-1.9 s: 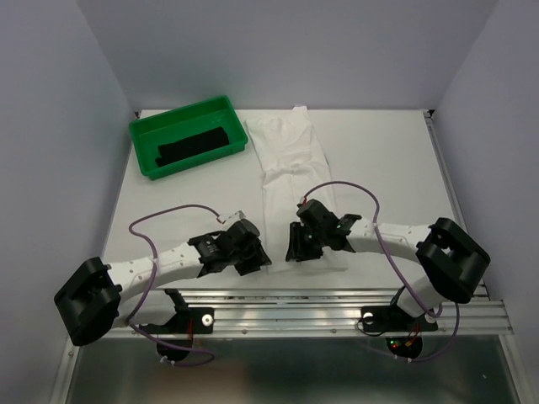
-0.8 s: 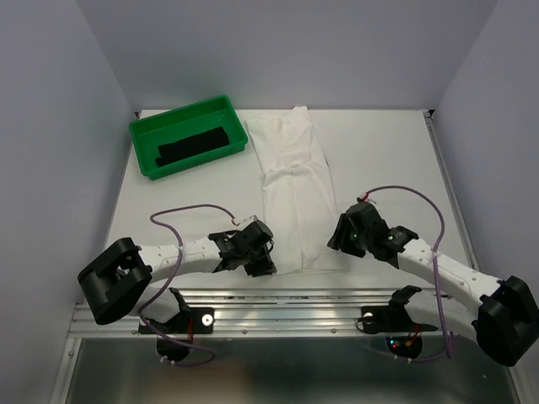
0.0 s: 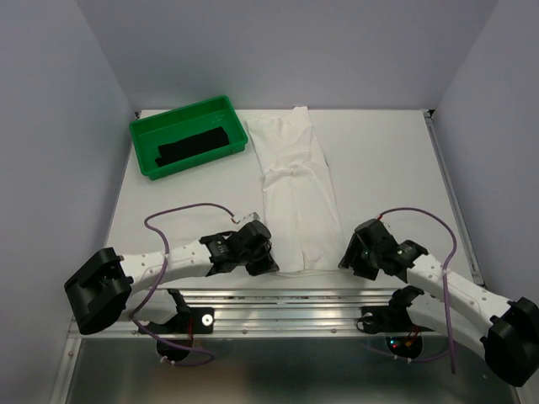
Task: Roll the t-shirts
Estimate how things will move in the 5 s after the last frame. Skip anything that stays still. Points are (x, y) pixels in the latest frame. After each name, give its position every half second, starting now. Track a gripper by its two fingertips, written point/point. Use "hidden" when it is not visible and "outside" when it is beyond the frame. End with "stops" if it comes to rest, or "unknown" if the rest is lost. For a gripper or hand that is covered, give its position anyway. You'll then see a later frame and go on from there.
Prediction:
robot's left gripper: (277, 268)/(277, 268) (277, 269)/(277, 269) (278, 281)/(278, 281) (281, 279)/(281, 279) (281, 260)/(281, 260) (278, 258)/(278, 258) (273, 254)/(273, 254) (270, 251)/(270, 251) (261, 233)/(278, 224) (286, 248)/(286, 248) (281, 248)/(281, 248)
robot's right gripper: (339, 265)/(354, 272) (345, 266)/(350, 268) (341, 270)/(341, 270) (341, 262)/(341, 262) (342, 250)/(342, 250) (341, 244)/(341, 244) (336, 238)/(336, 238) (334, 232)/(334, 232) (329, 222)/(339, 226) (336, 238)/(336, 238) (322, 243)/(322, 243)

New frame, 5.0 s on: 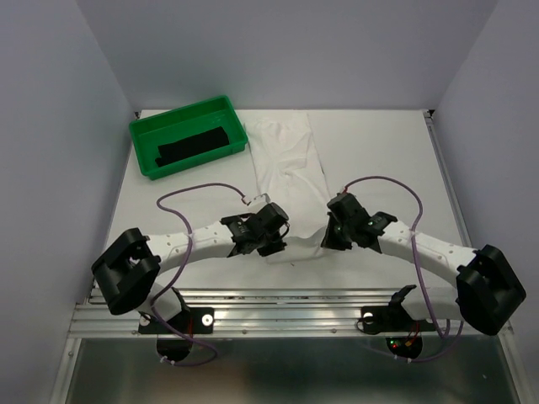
robot's left gripper: (283, 248)/(283, 248) (276, 252)/(276, 252) (277, 250)/(277, 250) (277, 251)/(277, 251) (268, 255)/(268, 255) (275, 252)/(275, 252) (287, 251)/(287, 251) (291, 248)/(291, 248) (289, 244)/(289, 244) (261, 259)/(274, 254) (258, 269)/(269, 263)
robot's right gripper: (322, 244)/(322, 244) (325, 233)/(325, 233) (333, 238)/(333, 238) (339, 243)/(339, 243) (338, 239)/(338, 239) (312, 241)/(312, 241) (319, 234)/(319, 234) (334, 231)/(334, 231) (338, 233)/(338, 233) (343, 239)/(355, 243) (338, 249)/(349, 256)

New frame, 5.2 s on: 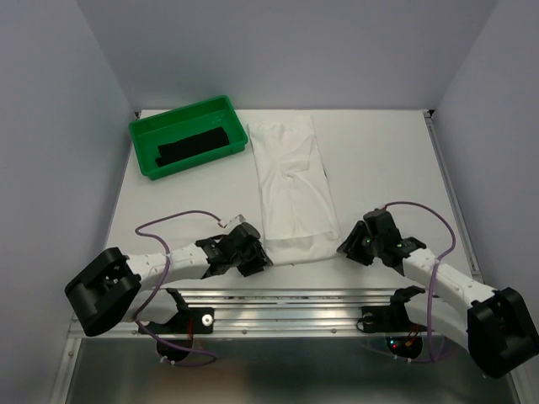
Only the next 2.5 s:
robot's left gripper: (263, 267)/(271, 262) (266, 266)/(270, 263) (270, 263)/(270, 263) (270, 258)/(270, 258) (267, 247)/(267, 247) (265, 231)/(265, 231)
robot's right gripper: (338, 249)/(347, 255) (343, 254)/(343, 254) (343, 254)/(343, 254) (343, 244)/(343, 244) (343, 234)/(343, 234) (339, 224)/(339, 224)

